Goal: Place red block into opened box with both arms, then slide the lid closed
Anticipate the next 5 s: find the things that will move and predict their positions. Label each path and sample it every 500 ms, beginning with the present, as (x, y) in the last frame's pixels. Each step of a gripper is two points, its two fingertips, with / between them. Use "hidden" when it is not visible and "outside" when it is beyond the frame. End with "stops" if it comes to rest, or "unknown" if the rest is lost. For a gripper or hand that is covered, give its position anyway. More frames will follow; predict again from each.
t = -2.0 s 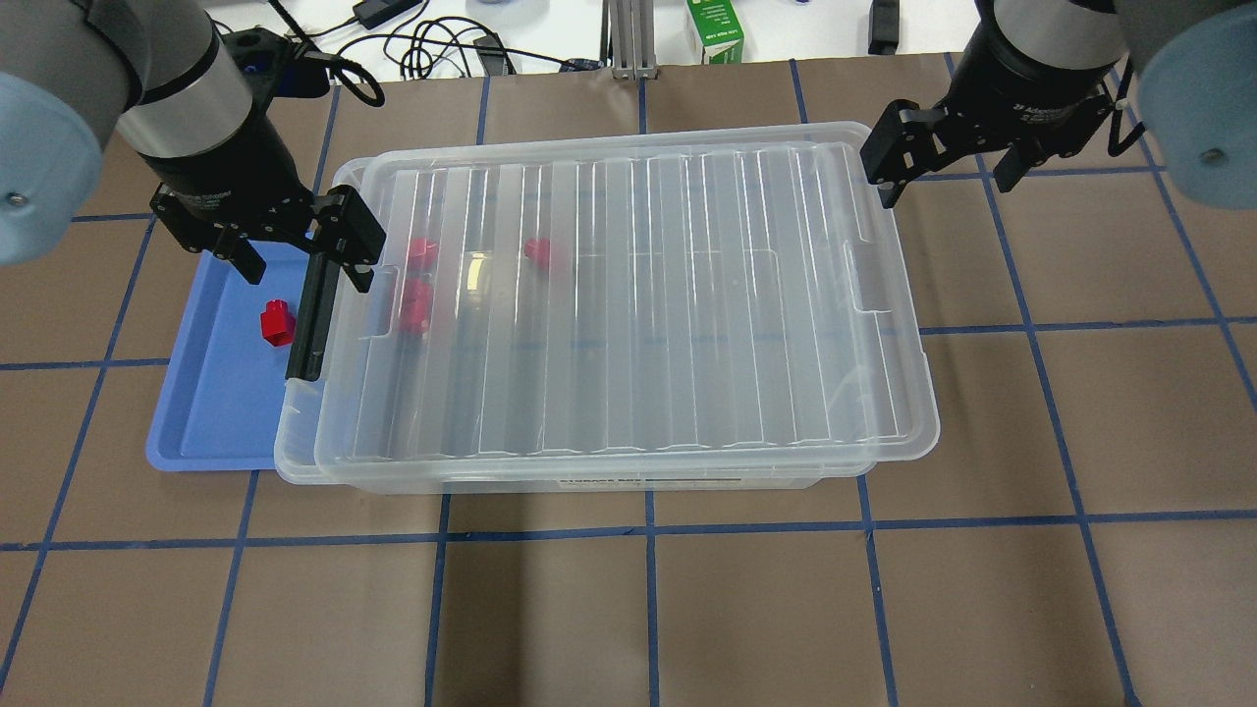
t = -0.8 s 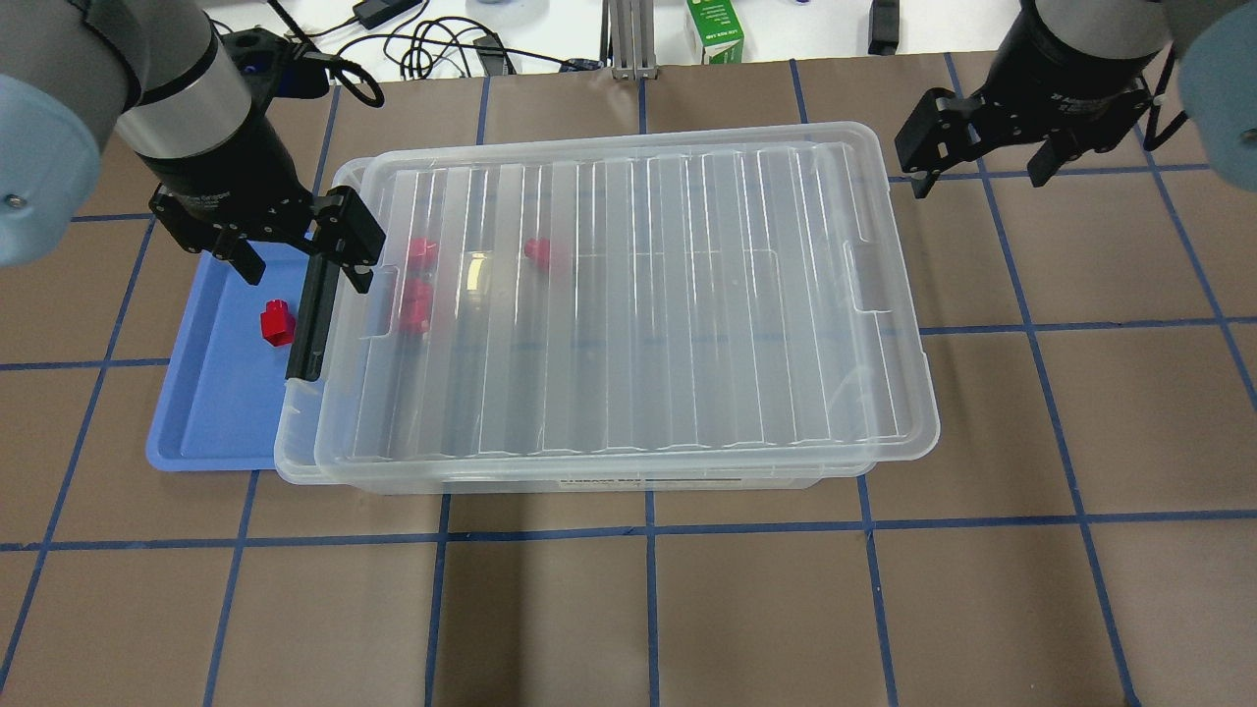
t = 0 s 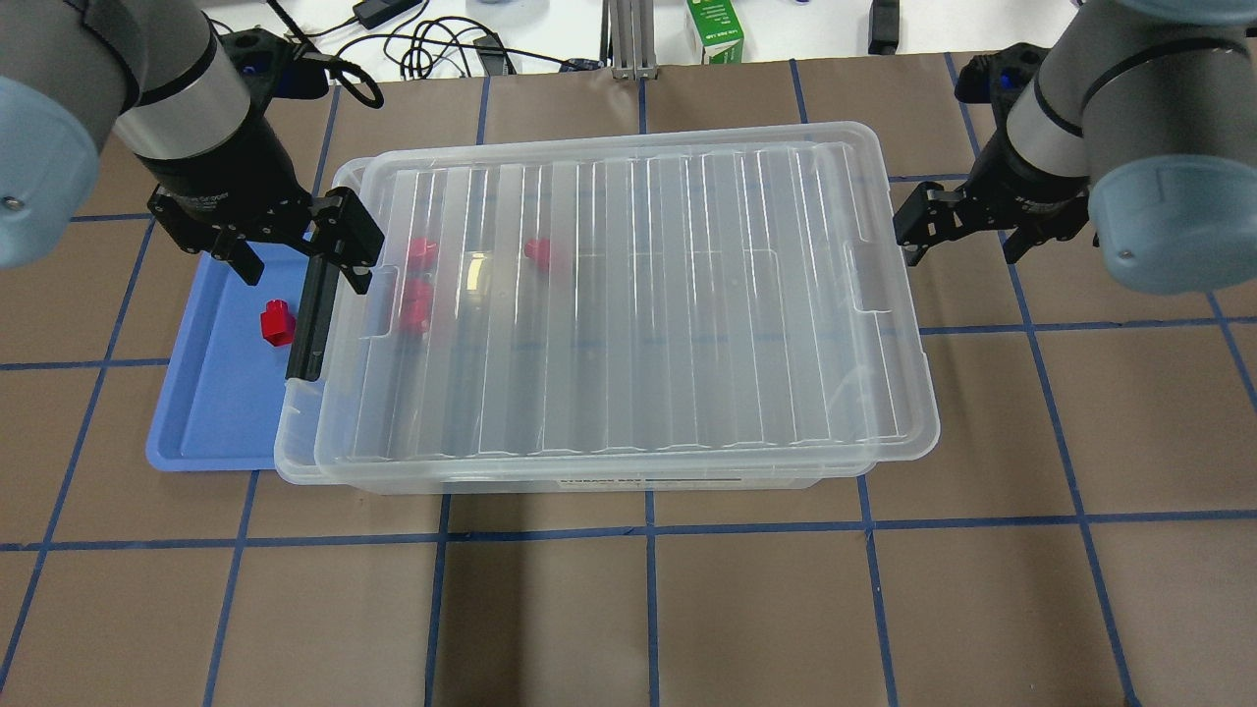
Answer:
clear plastic lid: (621, 298) (621, 298) (623, 298) (663, 297) (709, 297) (757, 297) (797, 297) (823, 297) stops
robot's left gripper: (264, 278)/(363, 285) (262, 278)/(361, 285) (264, 277)/(363, 284) (265, 278)/(363, 285) (266, 279)/(364, 286) (263, 278)/(361, 285) (230, 268)/(325, 269) (139, 257)/(230, 242) (159, 280)/(240, 262) (203, 303)/(275, 287) (231, 321)/(298, 306)
robot's right gripper: (914, 256)/(1005, 255) (888, 269)/(972, 267) (885, 267)/(968, 263) (922, 258)/(1004, 252) (967, 254)/(1049, 247) (1014, 256)/(1098, 245) (1057, 259)/(1142, 246) (1083, 260)/(1169, 248) (1092, 252)/(1180, 239) (1143, 206)/(1245, 193) (1177, 185)/outside

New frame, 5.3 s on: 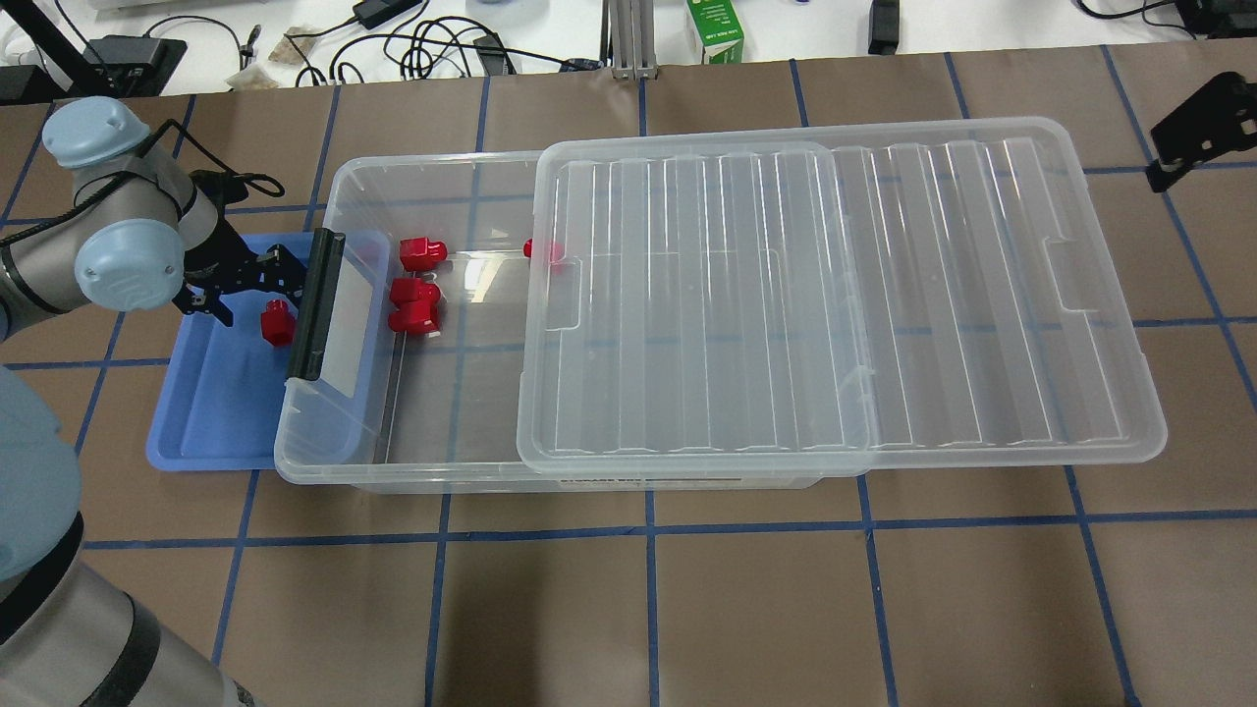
red block: (277, 322) (276, 321) (252, 286) (223, 210) (307, 207) (398, 266) (431, 300) (448, 324) (452, 334) (455, 341) (458, 345)
robot's left gripper: (243, 326)/(304, 312) (267, 326)/(292, 320) (236, 275)/(262, 270) (206, 202)/(236, 199) (301, 204)/(333, 203) (394, 272)/(424, 270) (431, 307)/(458, 305) (443, 327)/(469, 325) (448, 334)/(473, 333) (449, 344)/(475, 343) (424, 327)/(488, 323)
robot's right gripper: (1098, 172)/(1209, 163) (933, 184)/(1041, 186) (907, 184)/(1016, 193) (917, 170)/(1028, 180) (924, 154)/(1036, 165) (920, 158)/(1032, 168) (919, 160)/(1029, 167) (966, 155)/(1077, 161) (1159, 170)/outside outside outside

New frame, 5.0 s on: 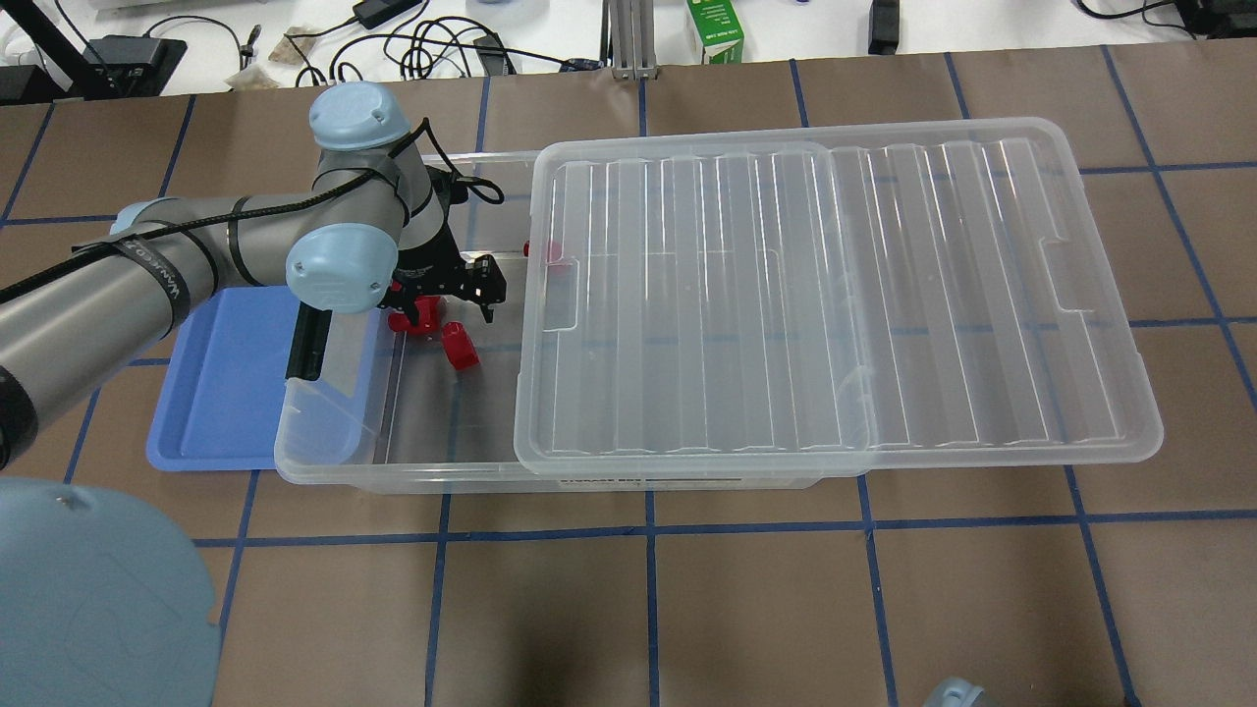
clear plastic lid: (829, 297) (829, 297) (829, 297) (829, 297) (829, 297) (814, 296) (755, 295) (698, 297) (649, 298) (635, 298) (620, 297)
robot's left gripper: (423, 324)/(487, 321) (386, 256)/(461, 252) (322, 218)/(411, 214) (293, 238)/(390, 233) (283, 254)/(380, 257) stops
robot's right gripper: outside outside (1187, 302)/outside (1158, 307)/(1242, 301) (1136, 306)/(1219, 302) (1113, 307)/(1195, 303) (1048, 290)/(1131, 287) (985, 283)/(1068, 282) (936, 275)/(1020, 276) (900, 266)/(984, 267) (913, 234)/(1000, 234)

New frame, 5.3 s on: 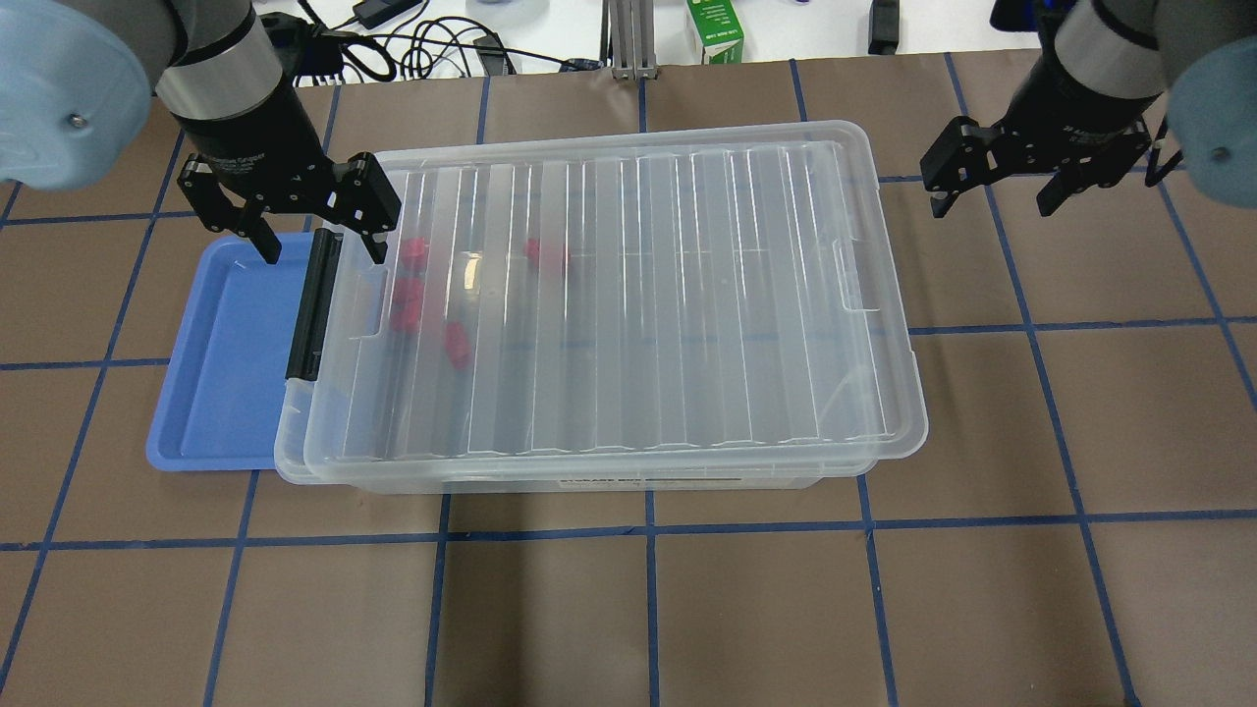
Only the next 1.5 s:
robot's right gripper: (939, 210)/(1037, 209) (938, 207)/(1048, 207) (890, 198)/(1000, 198) (891, 191)/(1001, 189)

